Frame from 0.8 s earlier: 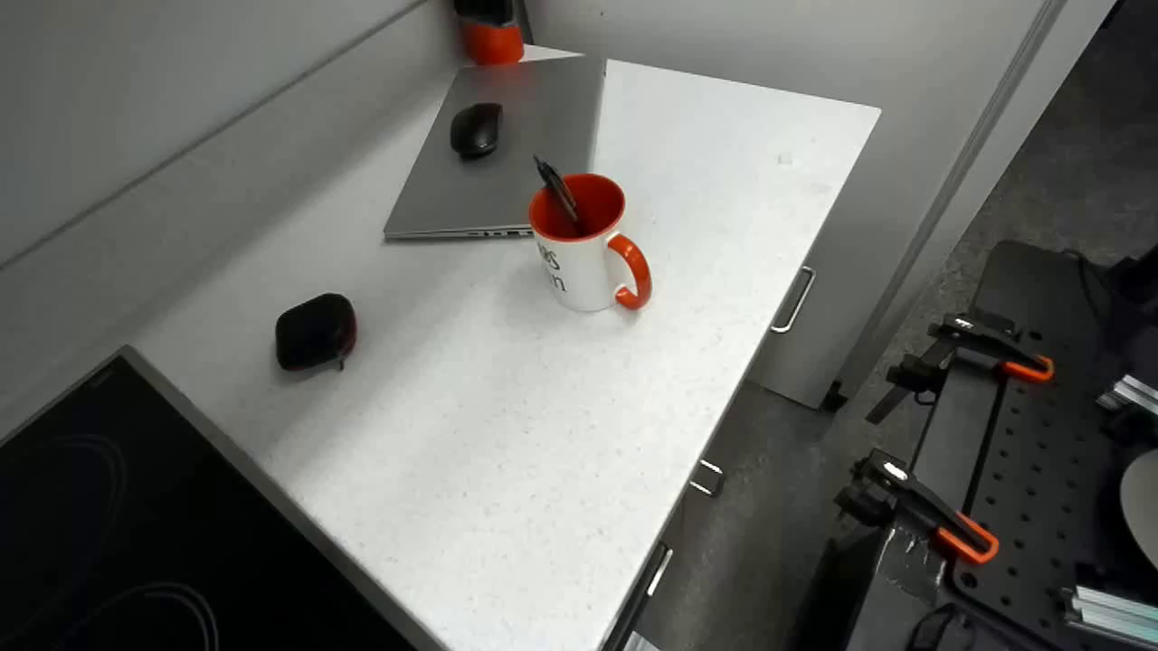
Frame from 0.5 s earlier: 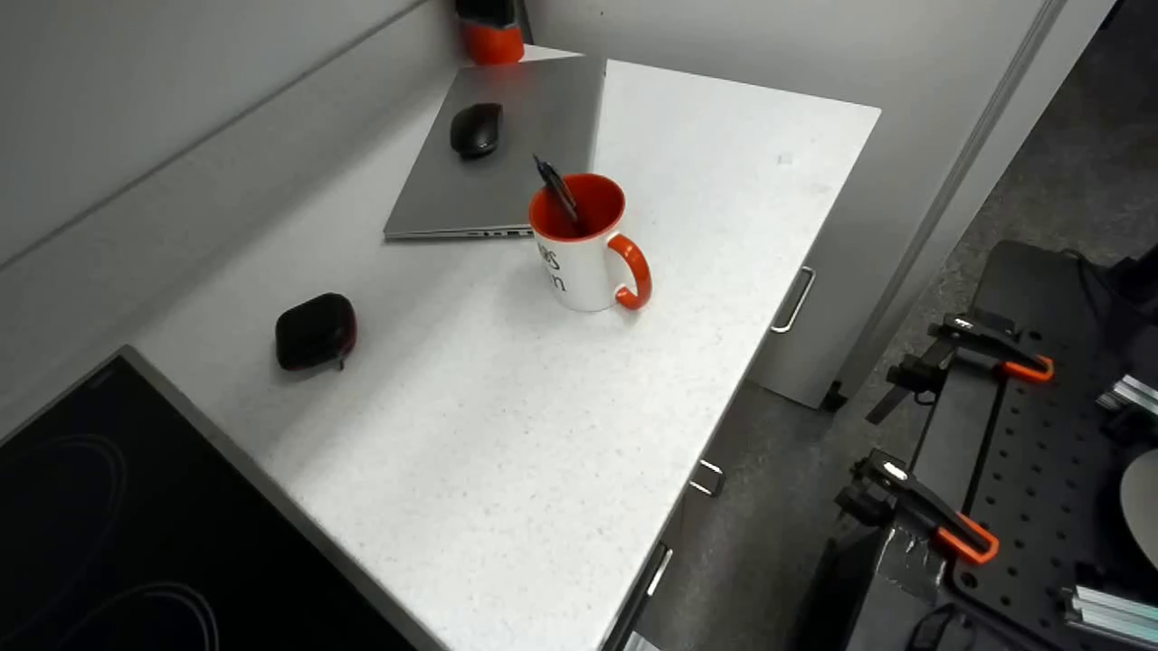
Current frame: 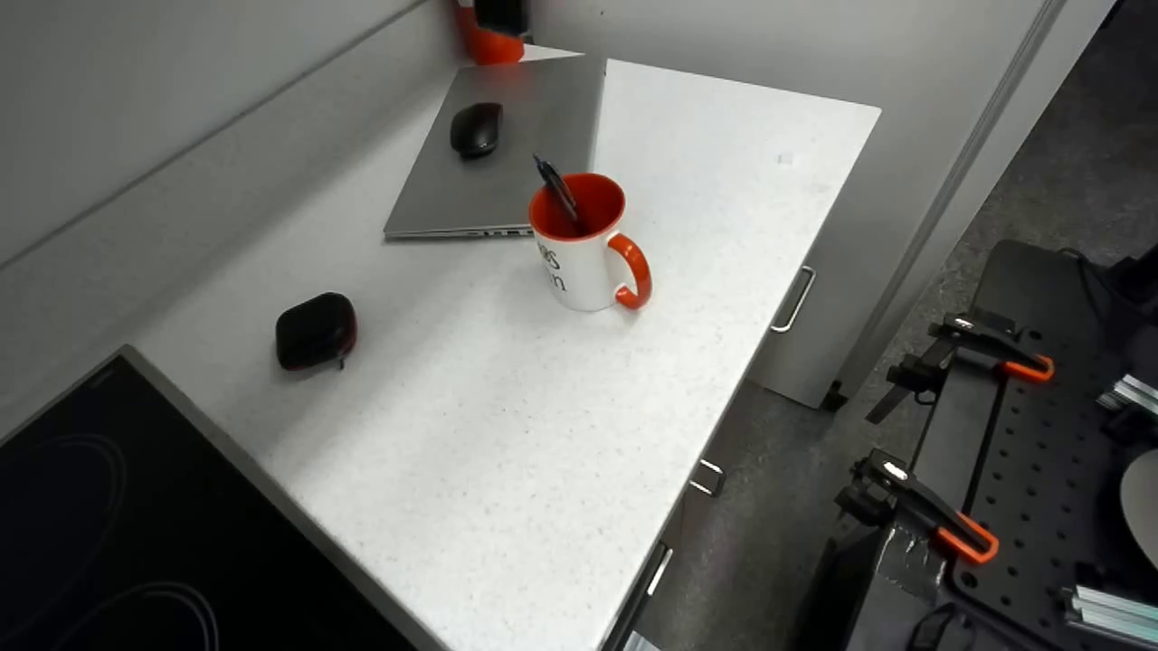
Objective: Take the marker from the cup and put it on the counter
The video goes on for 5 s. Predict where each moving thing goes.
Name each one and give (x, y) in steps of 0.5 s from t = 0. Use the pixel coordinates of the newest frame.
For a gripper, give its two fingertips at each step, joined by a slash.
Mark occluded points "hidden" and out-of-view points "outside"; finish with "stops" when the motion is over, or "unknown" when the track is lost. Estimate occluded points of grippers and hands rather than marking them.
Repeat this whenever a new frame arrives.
black marker: (572, 213) (572, 213) (572, 213) (572, 213) (572, 213) (569, 216) (562, 221) (561, 192) (625, 108) (677, 100) (701, 151)
black robot gripper: outside outside (588, 114)/(659, 60) (565, 155)/(633, 100) (527, 194)/(592, 142) (517, 202)/(557, 170) (524, 196)/(542, 182) (527, 149)/(539, 140) (585, 54)/(597, 46) (635, 54)/(645, 46) (658, 126)/(669, 115)

